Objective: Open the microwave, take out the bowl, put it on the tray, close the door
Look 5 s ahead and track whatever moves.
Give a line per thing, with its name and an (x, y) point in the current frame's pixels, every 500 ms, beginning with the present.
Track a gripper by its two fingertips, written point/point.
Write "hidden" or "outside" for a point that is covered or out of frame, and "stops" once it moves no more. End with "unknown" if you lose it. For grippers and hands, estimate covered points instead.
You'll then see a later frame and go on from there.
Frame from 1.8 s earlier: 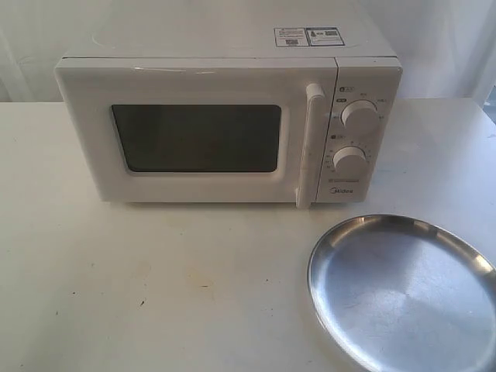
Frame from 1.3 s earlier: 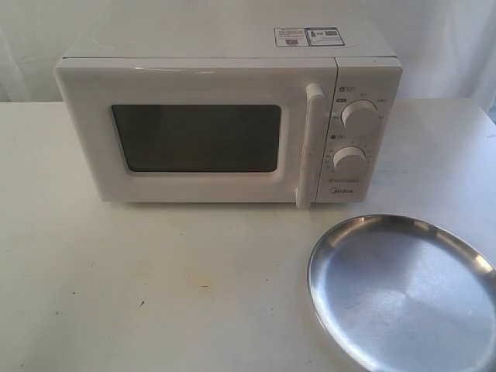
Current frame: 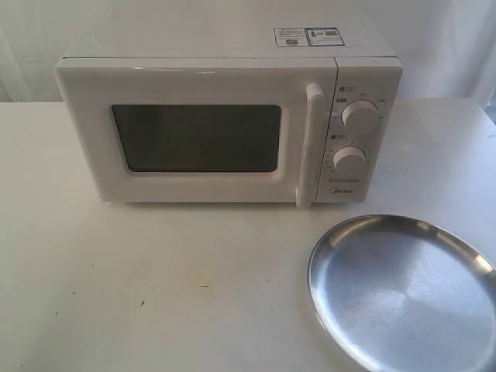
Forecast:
white microwave door: (200, 133) (200, 133) (200, 133) (200, 133) (200, 133) (200, 133) (200, 133) (199, 133) (197, 142) (195, 155) (193, 164)
robot's right gripper: outside outside (371, 135)/(371, 135) (356, 146)/(356, 146) (341, 136)/(341, 136) (319, 137)/(340, 117) (313, 147)/(335, 126) (290, 166)/(305, 148) (287, 168)/(293, 158) (283, 213)/(284, 203) (311, 221)/(320, 196)

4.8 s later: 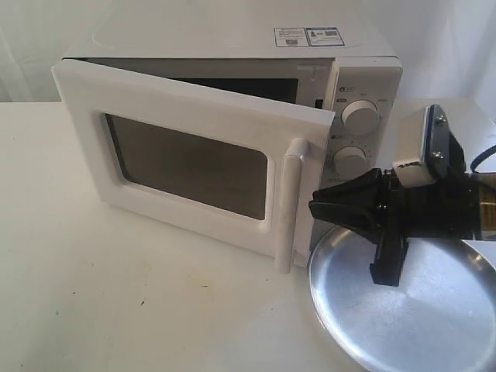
white microwave door: (194, 162) (191, 166) (191, 166) (146, 185) (90, 210) (55, 225) (52, 226) stops
cream bowl: hidden hidden hidden hidden hidden (218, 132) (222, 128) (245, 139) (348, 217) (416, 262) (413, 270)
robot's right gripper: (308, 210)/(311, 204) (358, 163)/(359, 163) (327, 143)/(327, 143) (287, 190)/(287, 190) (245, 215)/(245, 215) (229, 152)/(231, 149) (205, 163)/(221, 132) (203, 155)/(205, 152) (335, 260)/(338, 257) (378, 284)/(381, 281) (346, 284)/(375, 264)

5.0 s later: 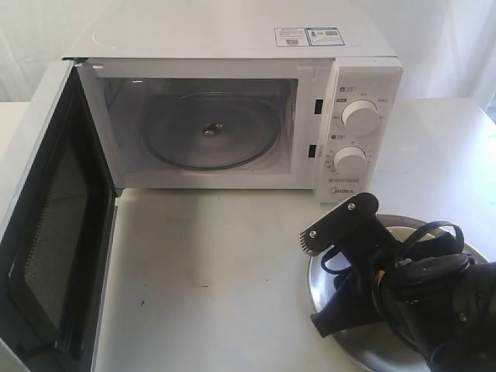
white microwave door: (50, 226) (50, 226) (50, 226) (50, 226) (54, 226) (62, 226) (70, 226) (73, 226) (196, 152) (192, 165) (199, 142)
robot's right gripper: (346, 284)/(375, 264) (204, 172)/(205, 171) outside outside outside (209, 71)/(209, 71) outside (13, 187)/(13, 187) (240, 49)/(240, 49) (179, 172)/(179, 171) (283, 153)/(283, 153)

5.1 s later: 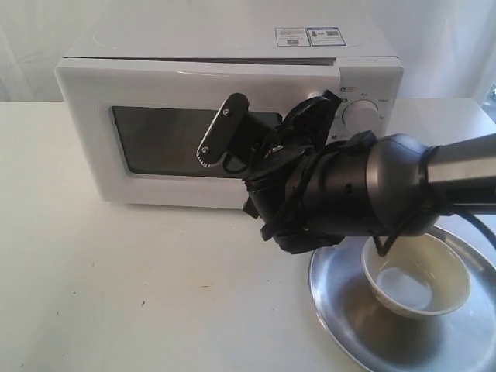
robot's right gripper: (289, 144)/(289, 144) (284, 130)/(285, 130) (156, 99)/(156, 99) (219, 9)/(219, 9) outside outside outside outside outside outside outside

